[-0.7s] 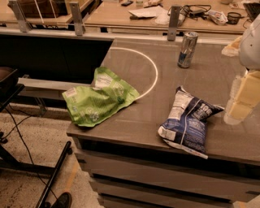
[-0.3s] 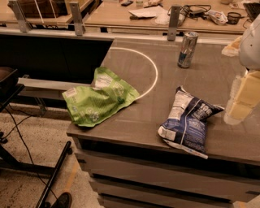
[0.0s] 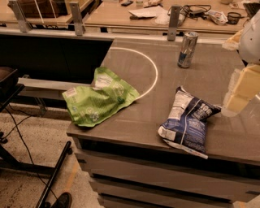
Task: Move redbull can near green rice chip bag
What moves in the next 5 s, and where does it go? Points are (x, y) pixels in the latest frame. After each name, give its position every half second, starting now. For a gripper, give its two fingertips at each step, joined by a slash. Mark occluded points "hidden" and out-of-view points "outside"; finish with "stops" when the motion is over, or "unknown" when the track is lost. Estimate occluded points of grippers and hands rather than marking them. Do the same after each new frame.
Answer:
silver and blue Red Bull can: (187, 50) (187, 50) (187, 50) (187, 50) (187, 50) (187, 50) (187, 50) (187, 50) (184, 49) (177, 49) (162, 52)
robot gripper: (227, 113)/(224, 46) (218, 86)/(225, 25) (206, 61)/(219, 18) (195, 44)/(209, 19) (188, 44)/(201, 24) (180, 43)/(193, 30) (178, 43)/(188, 32) (178, 43)/(185, 34) (175, 41)/(181, 32) (168, 40)/(173, 31) (153, 45)/(157, 34)

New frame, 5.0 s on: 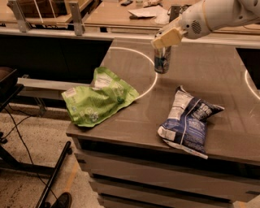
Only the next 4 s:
silver and blue Red Bull can: (162, 52) (150, 61) (137, 69) (128, 75) (128, 75) (128, 74) (129, 74) stops
robot gripper: (153, 45)/(157, 34) (139, 54)/(143, 42) (126, 64)/(129, 51) (116, 71)/(119, 56) (116, 72)/(119, 56) (116, 74)/(118, 56) (118, 79)/(122, 49) (126, 80)/(133, 37) (142, 68)/(152, 22)

